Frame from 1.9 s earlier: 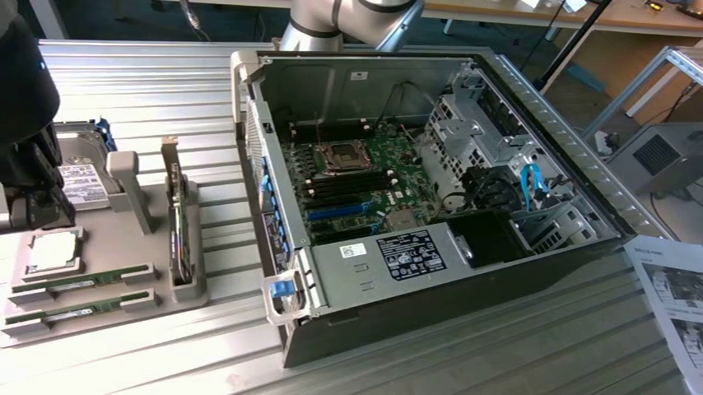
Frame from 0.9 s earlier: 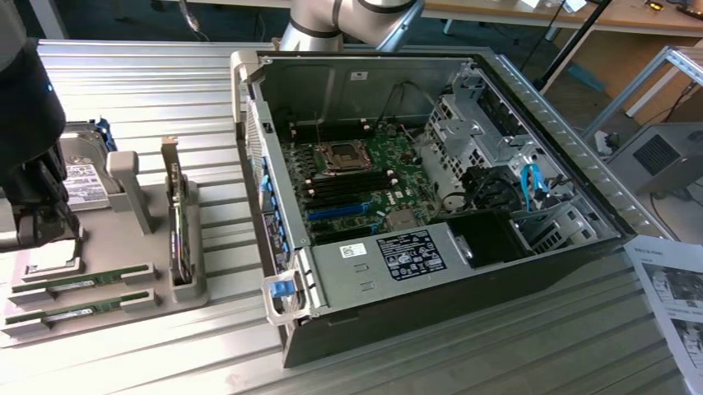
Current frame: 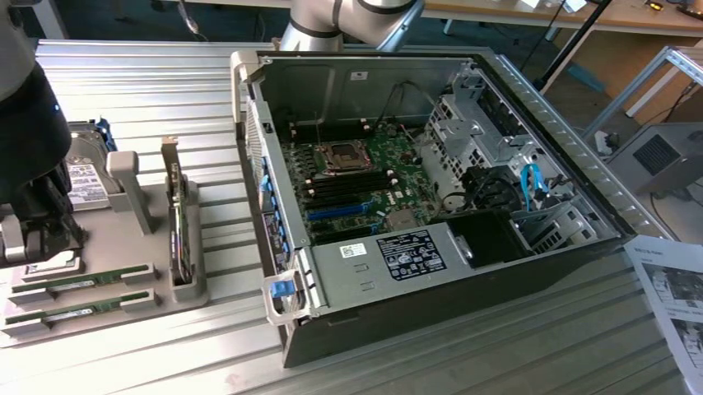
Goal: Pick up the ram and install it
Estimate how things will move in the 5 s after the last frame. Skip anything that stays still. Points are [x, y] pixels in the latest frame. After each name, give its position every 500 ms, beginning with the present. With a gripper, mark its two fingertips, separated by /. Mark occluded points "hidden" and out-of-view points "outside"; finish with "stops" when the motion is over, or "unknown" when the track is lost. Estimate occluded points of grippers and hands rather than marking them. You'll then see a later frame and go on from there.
gripper: [74, 248]/[74, 248] [74, 249]/[74, 250] [75, 250]/[75, 250] [77, 253]/[77, 254] [78, 256]/[78, 256] [79, 257]/[79, 257] [81, 260]/[81, 260] [83, 262]/[83, 263] [86, 266]/[86, 267] [87, 267]/[87, 268] [89, 271]/[89, 272]

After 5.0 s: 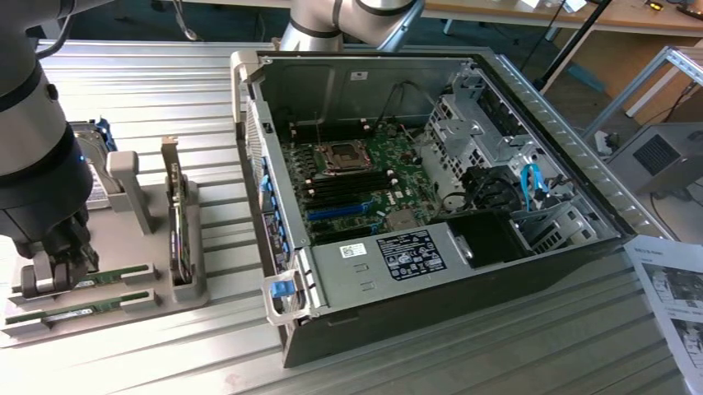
gripper: [89, 271]/[89, 272] [89, 271]/[89, 272] [89, 269]/[89, 274] [89, 265]/[89, 278] [92, 269]/[92, 282] [95, 274]/[95, 287] [96, 279]/[97, 292] [98, 283]/[98, 296] [99, 287]/[100, 300] stops

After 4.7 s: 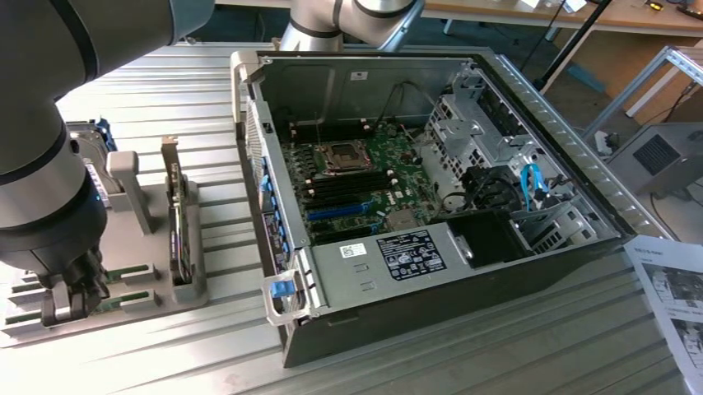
gripper: [100, 288]/[100, 301] [102, 293]/[102, 306] [103, 294]/[103, 307] [104, 297]/[105, 309] [105, 298]/[106, 310] [107, 300]/[107, 312] stops

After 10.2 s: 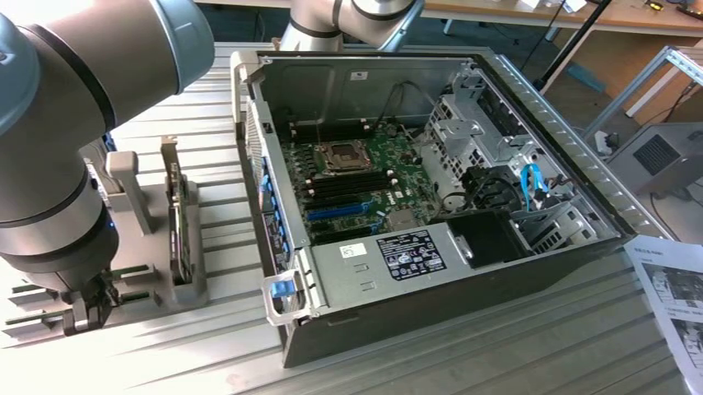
green RAM stick: [81, 311] [81, 311] [80, 309] [78, 308] [75, 306] [74, 304] [71, 302] [69, 299] [66, 296] [64, 292] [61, 289]
gripper: [110, 306]/[110, 307] [110, 306]/[110, 307] [108, 304]/[108, 306] [107, 302]/[107, 304] [106, 301]/[106, 302] [104, 298]/[104, 300] [101, 295]/[101, 297] [99, 292]/[99, 294] [97, 289]/[97, 291] [94, 285]/[94, 287] [92, 282]/[92, 284]

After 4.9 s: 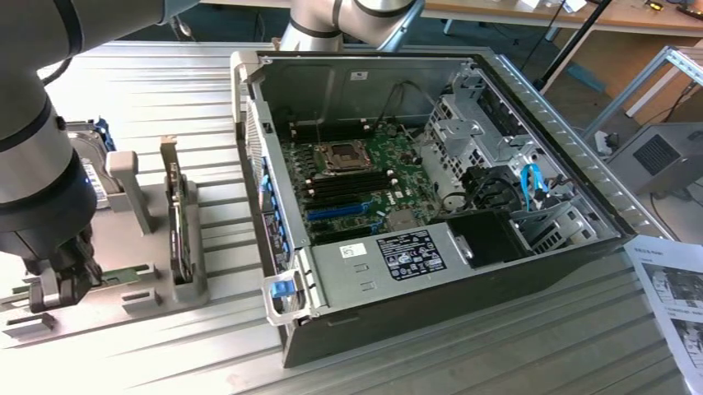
green RAM stick: [62, 290] [60, 288] [58, 286] [56, 283] [53, 279] [51, 276] [50, 273] [48, 270] [46, 267] [44, 264] [41, 260]
gripper: [92, 283]/[92, 285] [90, 280]/[90, 282] [88, 278]/[88, 280] [86, 275]/[86, 277] [83, 271]/[83, 273] [81, 269]/[81, 271] [78, 265]/[78, 267] [75, 262]/[75, 264] [73, 259]/[73, 261] [71, 256]/[70, 258] [67, 252]/[67, 254]

